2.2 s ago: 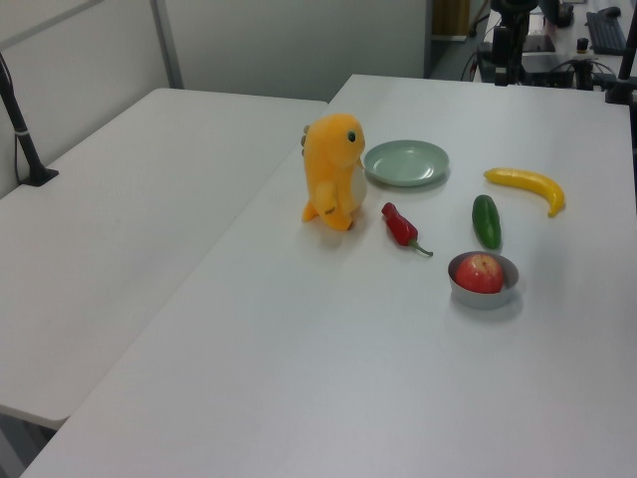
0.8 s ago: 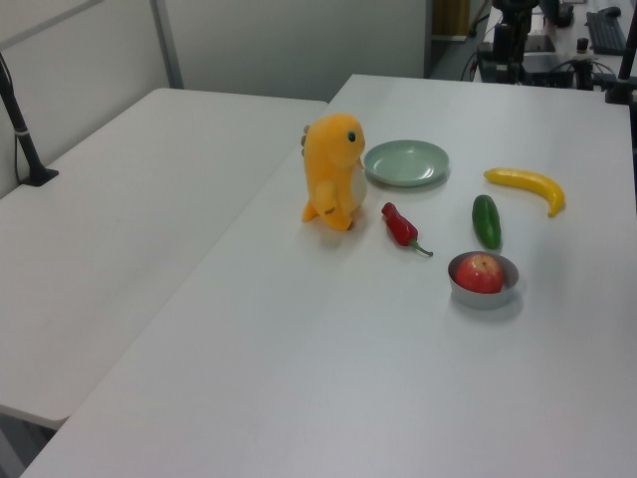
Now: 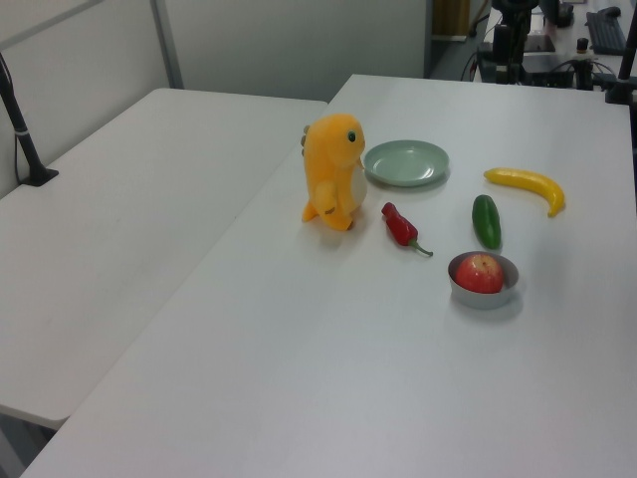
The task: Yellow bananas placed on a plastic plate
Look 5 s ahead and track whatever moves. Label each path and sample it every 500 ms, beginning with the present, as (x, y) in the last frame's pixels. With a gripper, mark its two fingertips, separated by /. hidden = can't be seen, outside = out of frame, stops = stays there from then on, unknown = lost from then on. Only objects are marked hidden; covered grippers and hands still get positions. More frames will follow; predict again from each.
yellow banana: (532, 184) (532, 184) (532, 184) (532, 184) (532, 184) (532, 184) (532, 184) (532, 184) (533, 183) (534, 160) (532, 111)
gripper: (516, 64)/(502, 84) (515, 65)/(502, 85) (516, 65)/(502, 84) (533, 54)/(517, 72) (543, 76)/(526, 93) (540, 132)/(524, 150) (538, 157)/(521, 176) (537, 170)/(521, 188) (532, 182)/(526, 189) (536, 168)/(530, 175) (535, 105)/(529, 111)

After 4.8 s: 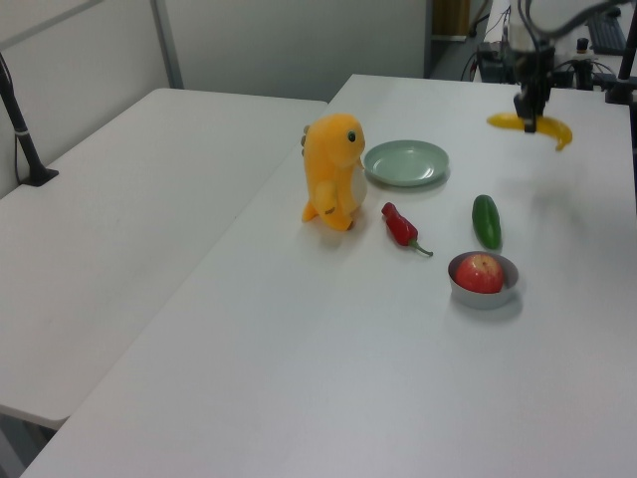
yellow banana: (535, 126) (525, 86) (502, 82) (457, 83) (430, 98) (415, 120) (407, 139) (402, 155) stops
gripper: (537, 126)/(531, 133) (528, 86)/(521, 93) (502, 83)/(497, 89) (456, 84)/(450, 90) (431, 98)/(425, 104) (415, 120)/(409, 126) (408, 138)/(402, 144) (410, 137)/(398, 149) (412, 128)/(395, 145) (417, 99)/(401, 117) (436, 93)/(423, 113)

